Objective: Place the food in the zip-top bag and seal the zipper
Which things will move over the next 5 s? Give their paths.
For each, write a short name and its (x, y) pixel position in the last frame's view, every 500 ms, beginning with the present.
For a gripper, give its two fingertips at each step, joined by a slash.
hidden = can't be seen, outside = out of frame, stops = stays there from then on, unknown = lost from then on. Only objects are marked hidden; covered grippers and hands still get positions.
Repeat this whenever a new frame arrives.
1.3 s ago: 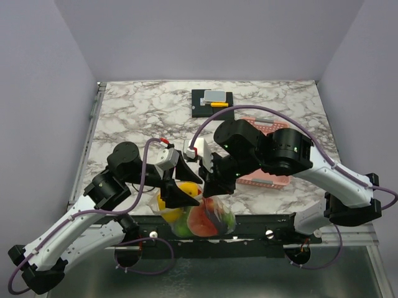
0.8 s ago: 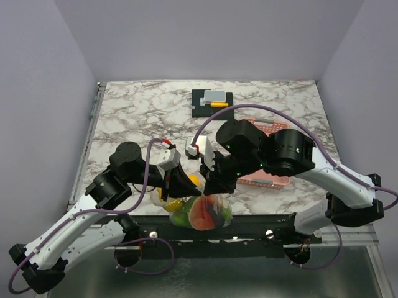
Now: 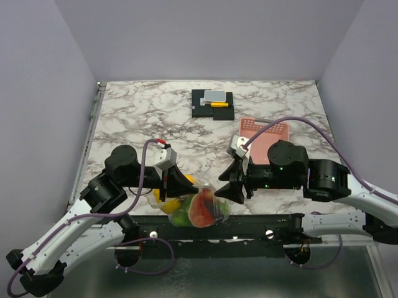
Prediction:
clear zip-top bag filled with toy food: (192, 204) (191, 205) (190, 206) (191, 207) (196, 209) (199, 211) (200, 214) (200, 214) (201, 213) (204, 211) (209, 208)
robot's left gripper: (199, 190)/(199, 190) (198, 190)/(198, 190) (197, 189)/(197, 189) (196, 189)/(196, 189) (196, 190)/(196, 190) (199, 172)/(198, 194) (203, 177)/(202, 190) (203, 183)/(203, 188) (203, 185)/(202, 189) stops
robot's right gripper: (215, 193)/(218, 179) (205, 189)/(207, 179) (202, 191)/(202, 186) (200, 189)/(200, 184) (199, 188)/(199, 188) (199, 196)/(199, 196) (199, 196)/(199, 196) (199, 195)/(199, 195) (199, 193)/(199, 193) (199, 193)/(199, 193) (211, 185)/(211, 185)

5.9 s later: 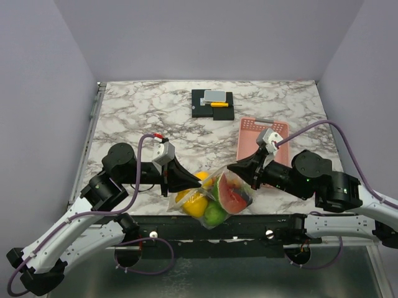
clear zip-top bag filled with toy food: (212, 197) (206, 191) (198, 207) (194, 207) (193, 209) (192, 210) (196, 207) (205, 201) (212, 195) (218, 187) (217, 178)
robot's left gripper: (201, 184)/(201, 184) (200, 182)/(200, 182) (197, 189)/(197, 189) (198, 191)/(198, 191) (198, 193)/(198, 193) (198, 193)/(198, 193) (198, 192)/(198, 192) (198, 188)/(198, 188) (195, 187)/(195, 187) (190, 184)/(190, 184) (173, 156)/(185, 168)
robot's right gripper: (229, 162)/(229, 162) (232, 154)/(232, 154) (240, 145)/(244, 142) (215, 173)/(223, 159) (204, 200)/(208, 184) (202, 200)/(203, 196) (207, 191)/(207, 191) (218, 182)/(218, 182) (230, 175)/(230, 175) (234, 171)/(234, 171) (233, 169)/(233, 169)

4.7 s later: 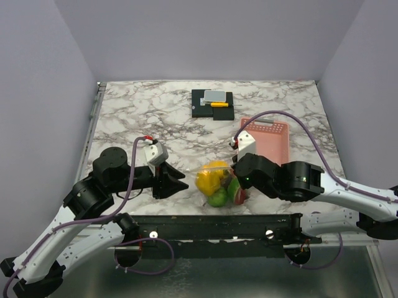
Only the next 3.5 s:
clear zip-top bag filled with toy food: (220, 183) (215, 175) (200, 154) (198, 136) (199, 139) (199, 150) stops
robot's left gripper: (186, 176)/(189, 184) (158, 146)/(177, 157) (134, 144)/(156, 148) (134, 145)/(156, 149) (134, 146)/(157, 149) (143, 146)/(165, 150) (155, 148)/(178, 155) (157, 149)/(179, 156)
robot's right gripper: (236, 170)/(236, 170) (227, 165)/(227, 165) (212, 143)/(212, 143) (208, 117)/(208, 117) (203, 139)/(203, 139) (205, 158)/(209, 152) (224, 161)/(237, 150) (248, 156)/(271, 150)

